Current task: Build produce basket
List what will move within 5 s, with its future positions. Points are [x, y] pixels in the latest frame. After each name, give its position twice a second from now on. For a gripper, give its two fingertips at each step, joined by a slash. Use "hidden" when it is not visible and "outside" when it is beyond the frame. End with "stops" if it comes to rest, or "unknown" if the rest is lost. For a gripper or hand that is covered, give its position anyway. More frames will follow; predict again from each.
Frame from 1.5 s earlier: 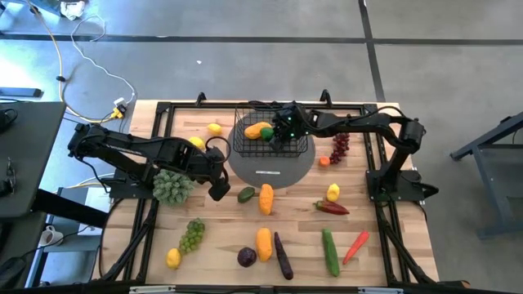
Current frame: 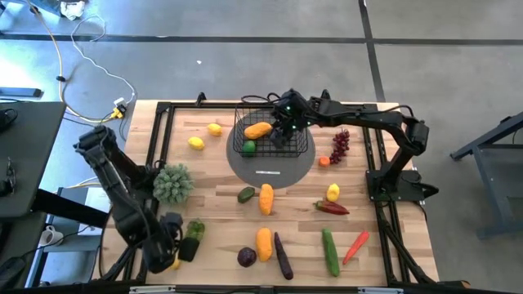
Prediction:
yellow lemon: [173, 258] [173, 258] [173, 258] hidden hidden hidden hidden [200, 203] hidden hidden [229, 123]
robot's left gripper: [171, 251]/[189, 256] [165, 259]/[183, 266] [163, 258]/[183, 264] [162, 256]/[181, 261] [164, 256]/[177, 259] [167, 261]/[175, 263] [172, 262]/[181, 265] [193, 224]/[201, 226] [205, 181]/[213, 183] [217, 148]/[224, 150] [227, 123]/[233, 127]
robot's right gripper: [267, 137]/[272, 128] [271, 148]/[275, 139] [270, 155]/[274, 145] [271, 156]/[275, 146] [271, 156]/[275, 146] [272, 157]/[276, 147] [270, 153]/[274, 143] [266, 137]/[270, 127] [268, 127]/[272, 117] [272, 120]/[277, 111] [271, 121]/[277, 114]

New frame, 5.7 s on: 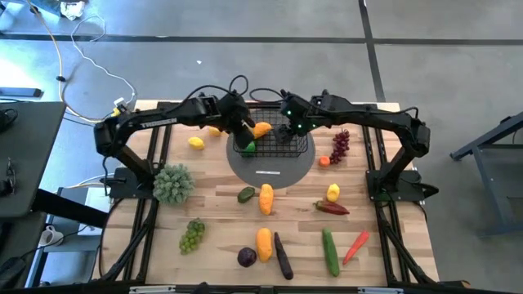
yellow lemon: [247, 124] [249, 128] [252, 132] [253, 135] stops
robot's left gripper: [244, 126]/[248, 131] [247, 132]/[250, 138] [247, 133]/[250, 139] [245, 131]/[251, 141] [246, 125]/[251, 136] [235, 117]/[240, 130] [214, 122]/[221, 133] [206, 131]/[214, 141] stops
robot's right gripper: [281, 135]/[291, 131] [284, 146]/[295, 142] [285, 161]/[296, 157] [285, 178]/[297, 174] [283, 186]/[294, 182] [284, 193]/[295, 187] [280, 197]/[291, 192] [269, 202]/[280, 197] [262, 200]/[274, 198] stops

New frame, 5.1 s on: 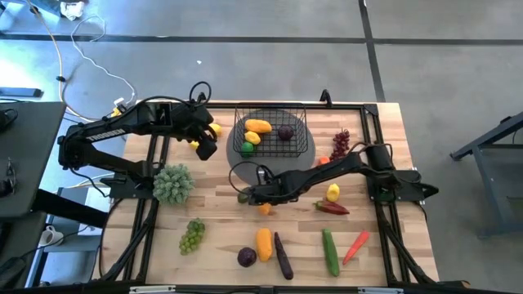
orange papaya: [265, 198] [265, 198] [265, 198] [265, 196] [260, 178] [256, 142] [259, 119] [261, 115] [266, 120] [269, 122] [272, 122]
robot's left gripper: [209, 129]/[216, 140] [209, 130]/[216, 141] [209, 130]/[216, 142] [209, 128]/[215, 141] [209, 128]/[215, 141] [208, 128]/[216, 140] [206, 127]/[216, 136] [207, 127]/[216, 136] [207, 127]/[216, 136] [206, 125]/[215, 136] [205, 120]/[216, 130]
robot's right gripper: [260, 198]/[271, 198] [260, 199]/[270, 199] [262, 201]/[268, 201] [263, 201]/[269, 201] [258, 183]/[264, 182] [257, 148]/[262, 146] [263, 122]/[267, 117] [266, 121]/[268, 116] [269, 124]/[270, 119] [271, 127]/[273, 119] [272, 129]/[274, 118]

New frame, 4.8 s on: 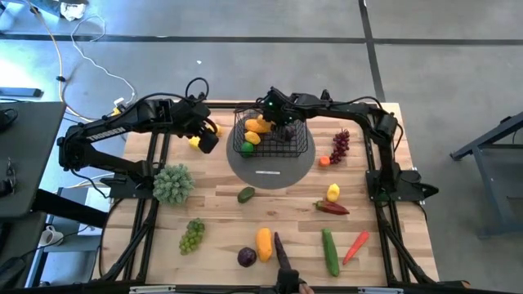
robot's left gripper: [206, 124]/[215, 134] [205, 120]/[215, 129] [198, 117]/[207, 128] [192, 117]/[199, 130] [197, 130]/[195, 145] [196, 133]/[195, 147] [197, 135]/[195, 149] [196, 136]/[193, 149] [195, 136]/[192, 148] [195, 137]/[191, 149] [194, 141]/[193, 147]
robot's right gripper: [272, 128]/[274, 119] [273, 126]/[276, 115] [272, 126]/[278, 116] [268, 126]/[276, 118] [265, 117]/[273, 108] [268, 110]/[276, 101] stops

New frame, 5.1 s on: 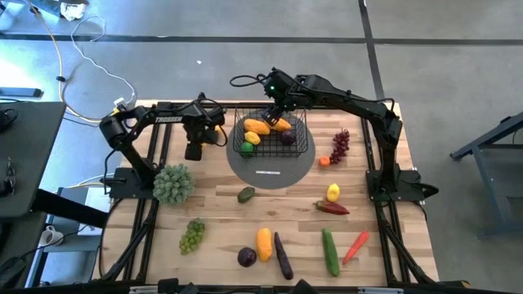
yellow lemon: [199, 142] [214, 131] [229, 121] [239, 120] [247, 123] [254, 125] stops
robot's left gripper: [195, 142]/[194, 148] [206, 131]/[207, 138] [225, 119]/[227, 126] [246, 113]/[250, 120] [252, 119]/[255, 125] [250, 123]/[255, 130] [244, 117]/[251, 127] [243, 110]/[249, 121] [233, 114]/[239, 126] [228, 116]/[234, 128] [228, 116]/[234, 128]
robot's right gripper: [271, 110]/[279, 101] [274, 112]/[282, 105] [279, 104]/[288, 97] [284, 99]/[293, 92] [289, 93]/[298, 86] [297, 88]/[305, 80] [308, 87]/[317, 80] [313, 103]/[322, 97] [306, 122]/[315, 115] [319, 142]/[330, 137] [333, 150]/[345, 148]

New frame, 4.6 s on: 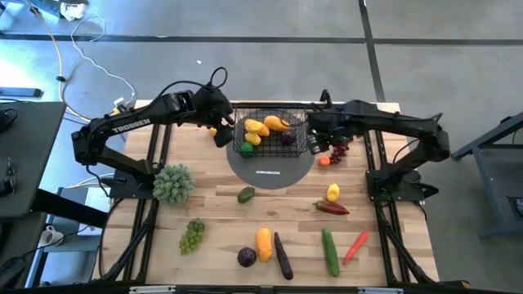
robot's right gripper: [323, 145]/[334, 141] [334, 150]/[345, 147] [330, 151]/[347, 147] [311, 178]/[327, 175] [302, 184]/[317, 182] [314, 192]/[332, 191] [325, 191]/[343, 193] [326, 191]/[343, 194] [328, 195]/[338, 196] [315, 193]/[323, 193] [289, 174]/[296, 172]

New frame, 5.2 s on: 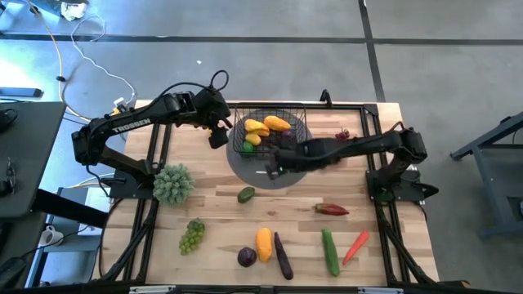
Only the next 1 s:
robot's right gripper: [278, 163]/[284, 160] [260, 139]/[265, 135] [256, 138]/[260, 134]

